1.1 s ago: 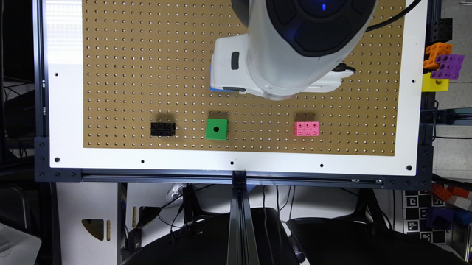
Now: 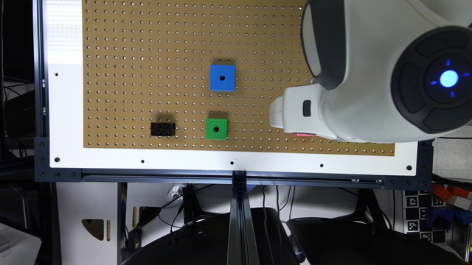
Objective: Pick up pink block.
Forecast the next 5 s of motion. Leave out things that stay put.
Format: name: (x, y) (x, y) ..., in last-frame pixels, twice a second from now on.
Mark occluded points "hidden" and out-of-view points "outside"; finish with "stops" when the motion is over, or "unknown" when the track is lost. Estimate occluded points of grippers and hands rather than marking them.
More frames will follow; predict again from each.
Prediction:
gripper: (312, 120) (309, 120) (323, 120) (316, 121) (313, 125) (309, 133) (306, 131) (306, 131) (307, 132) (312, 132) (317, 132)

